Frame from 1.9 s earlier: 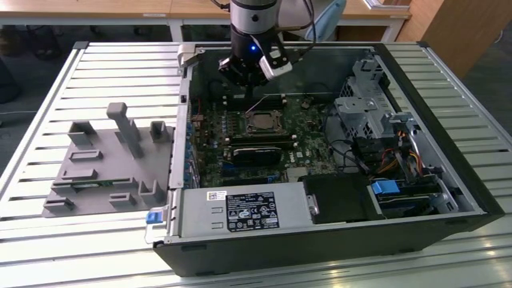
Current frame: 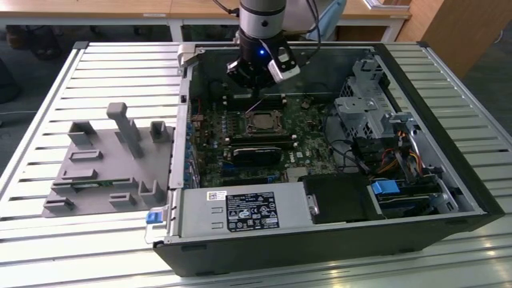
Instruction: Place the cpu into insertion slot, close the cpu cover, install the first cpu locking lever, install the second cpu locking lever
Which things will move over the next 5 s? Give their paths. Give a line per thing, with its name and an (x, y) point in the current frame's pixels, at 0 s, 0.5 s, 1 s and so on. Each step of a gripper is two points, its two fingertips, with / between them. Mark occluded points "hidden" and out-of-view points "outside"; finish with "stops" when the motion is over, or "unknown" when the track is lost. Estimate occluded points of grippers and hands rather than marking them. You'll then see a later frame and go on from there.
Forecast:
gripper: (256, 112)/(256, 112) (259, 112)/(259, 112) (260, 112)/(260, 112) (262, 112)/(262, 112) (264, 113)/(263, 113) (266, 113)/(266, 113) (269, 114)/(269, 114) (270, 116)/(270, 116) stops

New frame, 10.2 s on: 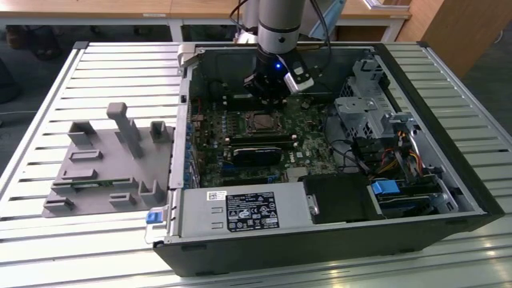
gripper: (271, 122)/(271, 122) (271, 122)/(271, 122) (271, 122)/(271, 122) (272, 124)/(271, 124) (272, 124)/(271, 124) (272, 123)/(271, 123) (271, 120)/(271, 120) (271, 120)/(271, 120) (271, 116)/(271, 116) (270, 113)/(270, 113) (267, 112)/(267, 112)

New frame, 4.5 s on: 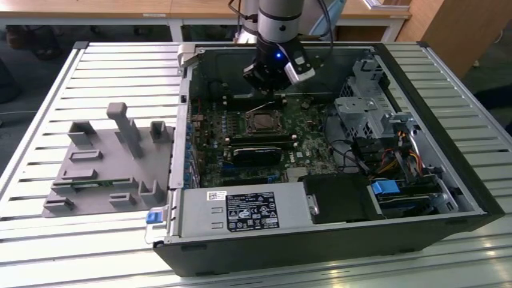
gripper: (270, 113)/(270, 113) (267, 112)/(267, 112) (264, 111)/(264, 111) (263, 109)/(263, 109) (262, 106)/(262, 106) (262, 108)/(262, 108) (263, 111)/(262, 111) (266, 112)/(266, 112) (268, 112)/(268, 112) stops

